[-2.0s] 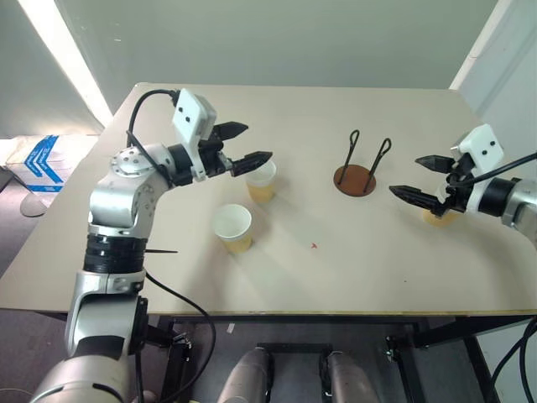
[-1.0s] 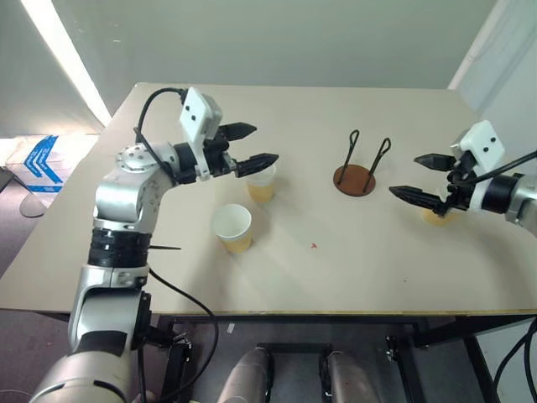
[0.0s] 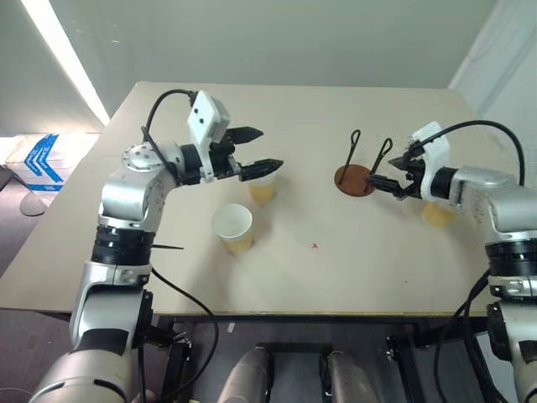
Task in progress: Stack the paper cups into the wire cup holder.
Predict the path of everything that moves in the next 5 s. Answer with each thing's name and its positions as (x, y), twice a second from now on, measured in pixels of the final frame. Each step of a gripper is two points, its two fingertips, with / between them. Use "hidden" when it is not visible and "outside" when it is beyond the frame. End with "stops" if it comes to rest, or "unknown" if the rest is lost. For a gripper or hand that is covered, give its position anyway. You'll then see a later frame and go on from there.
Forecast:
wire cup holder with brown base: (358, 169) (358, 169) (356, 170) (342, 190) (322, 227) (318, 233) stops
yellow and white paper cup: (233, 228) (233, 228) (233, 228) (233, 228) (233, 228) (233, 228) (233, 228) (233, 228) (233, 228) (232, 225) (275, 171)
left gripper: (263, 133)/(284, 162) (262, 132)/(283, 161) (262, 132)/(283, 160) (260, 151)/(275, 183) (258, 187)/(261, 225) (255, 188)/(258, 227) (249, 201)/(251, 243) (228, 217)/(224, 257) (237, 233)/(235, 254) (234, 233)/(238, 242) (269, 172)/(282, 191)
right gripper: (388, 161)/(365, 178) (380, 161)/(357, 178) (369, 168)/(362, 172) (357, 187)/(353, 192) (341, 223)/(338, 231) (341, 235)/(339, 249) (383, 208)/(370, 237) (380, 202)/(372, 232) (383, 196)/(372, 227) (381, 175)/(368, 209) (387, 216)/(380, 255)

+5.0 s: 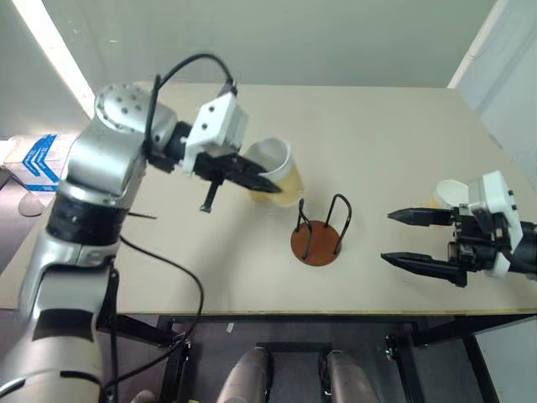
wire cup holder with brown base: (318, 233) (331, 234) (337, 237) (337, 237) (335, 237) (335, 237) (334, 236) stops
yellow and white paper cup: (275, 171) (317, 183) (334, 173) (339, 204) (332, 228) (333, 230) (332, 231) (328, 229) stops
yellow and white paper cup: (446, 202) (453, 204) (459, 208) (459, 208) (459, 208) (459, 208) (457, 208) (450, 202) (433, 186) (392, 159) (371, 178)
left gripper: (269, 172)/(282, 191) (310, 182)/(320, 202) (326, 171)/(336, 193) (339, 200)/(340, 221) (353, 198)/(334, 228) (314, 168)/(308, 204) (286, 152)/(290, 191) (283, 153)/(288, 195) (273, 169)/(274, 210) (278, 180)/(275, 222) (282, 182)/(278, 224)
right gripper: (387, 216)/(380, 255) (400, 215)/(387, 256) (409, 222)/(392, 263) (423, 201)/(400, 236) (460, 157)/(425, 186) (458, 177)/(437, 209) (456, 189)/(444, 222) (456, 195)/(447, 221) (434, 192)/(427, 202) (396, 173)/(388, 186) (376, 192)/(370, 202)

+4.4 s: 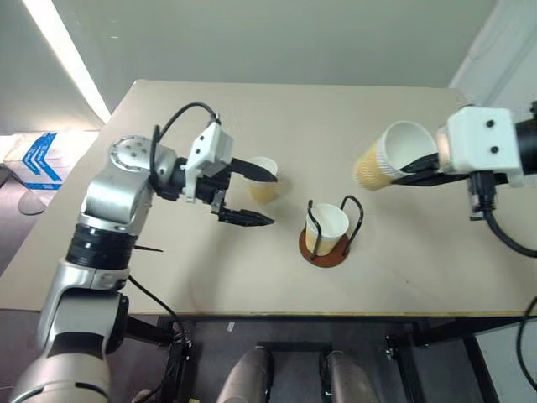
yellow and white paper cup: (396, 155) (375, 174) (354, 193) (340, 207) (331, 221) (330, 223) stops
yellow and white paper cup: (263, 179) (263, 179) (263, 179) (263, 179) (263, 179) (263, 179) (264, 179) (269, 177) (287, 171) (318, 160) (332, 189)
left gripper: (278, 180)/(274, 222) (281, 182)/(277, 224) (285, 184)/(280, 226) (287, 183)/(283, 224) (284, 173)/(281, 215) (281, 161)/(277, 200) (276, 172)/(271, 202) (279, 182)/(278, 194) (288, 178)/(292, 190) (309, 163)/(321, 182) (324, 190)/(330, 209)
right gripper: (400, 170)/(391, 182) (380, 188)/(374, 199) (360, 206)/(356, 216) (352, 206)/(349, 221) (375, 147)/(363, 186) (384, 168)/(367, 207) (383, 172)/(367, 212) (381, 172)/(364, 213) (386, 167)/(368, 209) (402, 182)/(384, 224) (428, 183)/(405, 228)

